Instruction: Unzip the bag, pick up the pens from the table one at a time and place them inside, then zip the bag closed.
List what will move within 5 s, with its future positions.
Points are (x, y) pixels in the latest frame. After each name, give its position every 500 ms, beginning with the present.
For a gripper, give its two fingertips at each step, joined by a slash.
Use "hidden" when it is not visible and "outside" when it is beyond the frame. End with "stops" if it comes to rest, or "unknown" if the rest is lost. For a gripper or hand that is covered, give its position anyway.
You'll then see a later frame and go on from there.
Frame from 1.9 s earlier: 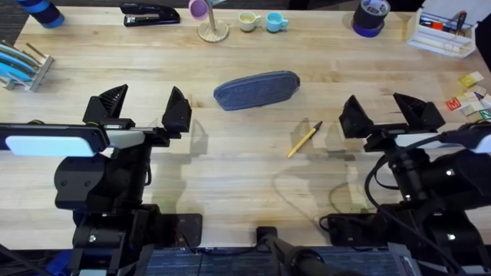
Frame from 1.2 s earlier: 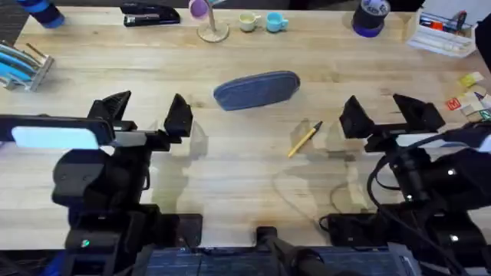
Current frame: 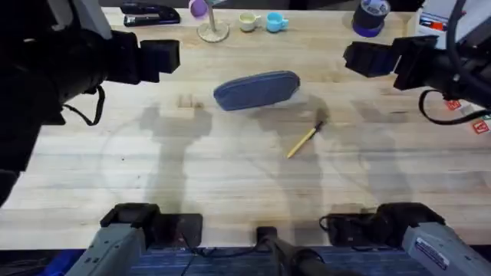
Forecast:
robot's left gripper: (111, 38)/(164, 45) (124, 48)/(174, 61) (165, 48)/(199, 73) (200, 62)/(220, 92) (213, 68)/(228, 96) (224, 72)/(237, 98) (231, 85)/(233, 87) stops
robot's right gripper: (349, 46)/(388, 44) (349, 45)/(387, 42) (348, 46)/(388, 41) (347, 48)/(386, 42) (344, 50)/(383, 43) (344, 51)/(383, 43) (344, 51)/(383, 43) (332, 56)/(367, 46) (325, 67)/(352, 50) (362, 47)/(383, 35) (363, 55)/(389, 32)

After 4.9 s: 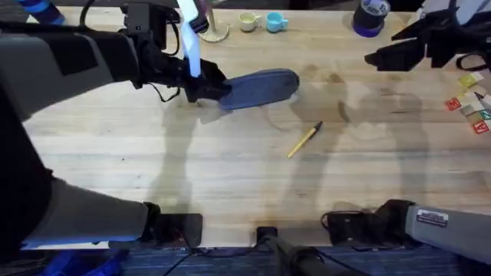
robot's right gripper: (367, 52)/(393, 34) (347, 79)/(360, 48) (342, 83)/(353, 52) (330, 84)/(338, 50) (309, 91)/(313, 61) (297, 97)/(299, 70) (296, 92)/(298, 72) (295, 78)/(295, 77) (295, 79)/(295, 79) (295, 70)/(295, 70) (263, 75)/(263, 75)

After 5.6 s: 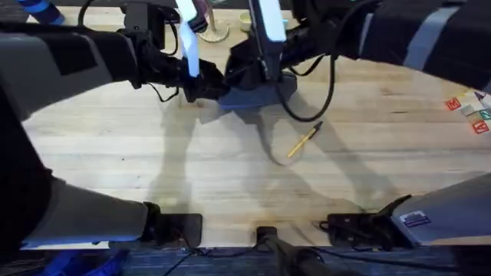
robot's left gripper: (231, 86)/(231, 86) (231, 86)/(231, 86) (229, 82)/(233, 90) (225, 73)/(237, 99) (223, 64)/(236, 94) (210, 66)/(226, 100) stops
robot's right gripper: (225, 78)/(225, 77) (227, 74)/(227, 74) (259, 87)/(255, 38) (270, 92)/(267, 46) (270, 81)/(274, 35) (267, 71)/(274, 32) (268, 75)/(272, 37) (272, 55)/(272, 55) (268, 68)/(268, 68) (265, 82)/(265, 82) (266, 92)/(262, 73)

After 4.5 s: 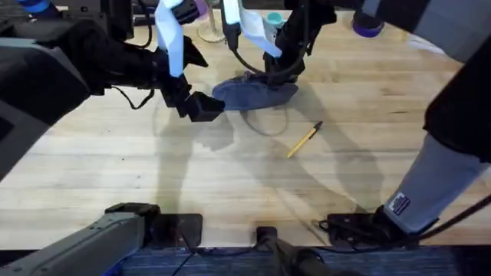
robot's right gripper: (265, 82)/(265, 82) (266, 92)/(262, 73) (267, 96)/(261, 66) (265, 86)/(260, 53) (288, 72)/(285, 27) (313, 71)/(325, 29) (301, 65)/(340, 65) (300, 46)/(343, 64) (320, 53)/(369, 73) (312, 82)/(357, 99) (298, 114)/(333, 133)

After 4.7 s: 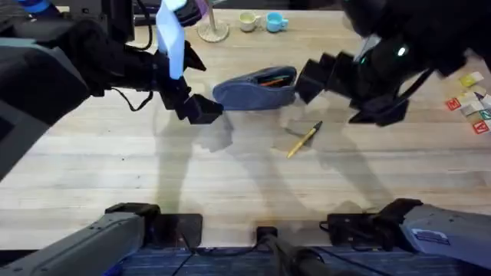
yellow pen with black tip: (305, 140) (305, 140) (305, 140) (305, 140) (309, 143) (308, 110) hidden hidden hidden hidden hidden
robot's right gripper: (310, 98)/(351, 116) (296, 122)/(329, 140) (296, 129)/(326, 148) (305, 135)/(320, 144) (313, 138)/(313, 138) (309, 101)/(310, 101) (303, 63)/(303, 63) (283, 73)/(283, 73) (272, 76)/(272, 76) (269, 83)/(269, 83) (262, 85)/(262, 85)

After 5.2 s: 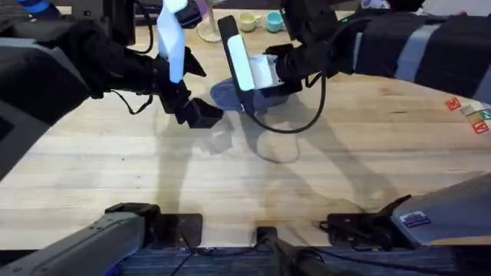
robot's left gripper: (207, 76)/(223, 108) (207, 76)/(223, 108) (207, 76)/(223, 108) (207, 76)/(223, 108) (207, 76)/(223, 108) (207, 76)/(223, 108) (207, 75)/(223, 108) (187, 67)/(205, 100) (175, 67)/(191, 99) (181, 76)/(193, 106) (183, 79)/(194, 107)
robot's right gripper: (258, 84)/(258, 84) (258, 81)/(258, 81) (271, 70)/(271, 70) (271, 80)/(271, 80) (245, 79)/(245, 79) (246, 91)/(238, 56) (252, 89)/(252, 50) (242, 66)/(270, 36) (234, 57)/(270, 50) (233, 57)/(269, 52) (228, 62)/(263, 63)

